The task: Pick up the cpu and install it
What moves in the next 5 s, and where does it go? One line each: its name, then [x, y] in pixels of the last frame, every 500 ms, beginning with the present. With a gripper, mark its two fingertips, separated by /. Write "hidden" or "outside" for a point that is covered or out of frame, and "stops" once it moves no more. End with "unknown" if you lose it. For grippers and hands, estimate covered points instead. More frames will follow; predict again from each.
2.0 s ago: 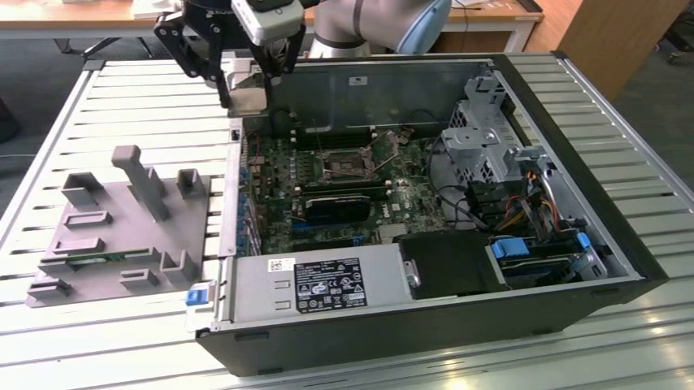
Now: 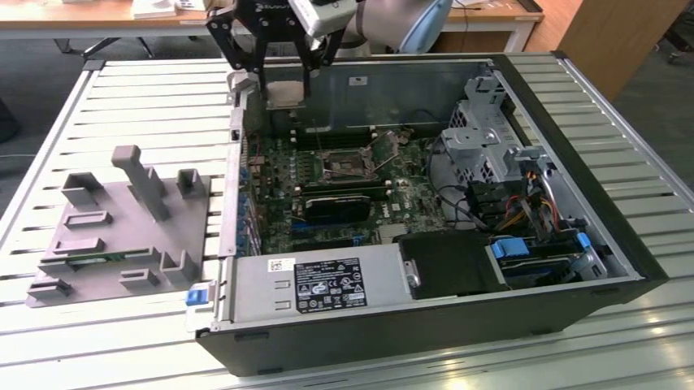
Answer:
silver square CPU: [285, 93] [299, 90] [310, 87] [323, 85] [335, 82] [346, 80] [354, 79] [358, 79] stops
gripper: [304, 106]/[269, 109] [317, 102]/[283, 104] [329, 98]/[296, 101] [341, 96]/[308, 98] [351, 92]/[318, 94] [361, 90]/[329, 92] [370, 89]/[338, 91] stops

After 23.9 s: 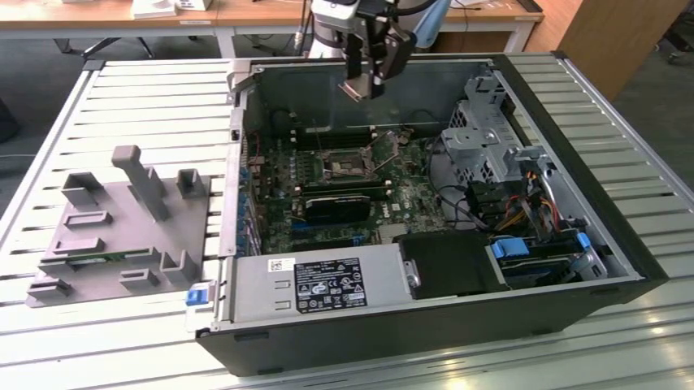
silver square CPU: [360, 88] [360, 89] [360, 90] [360, 91] [360, 94] [360, 97] [360, 100] [358, 105] [357, 109] [356, 113] [356, 116]
gripper: [373, 106]/[354, 90] [373, 108]/[355, 90] [372, 110]/[356, 92] [371, 111]/[357, 93] [369, 115]/[358, 96] [367, 119]/[358, 99] [366, 121]/[357, 102] [364, 125]/[357, 106] [362, 129]/[356, 110] [361, 134]/[355, 115] [361, 136]/[355, 117]

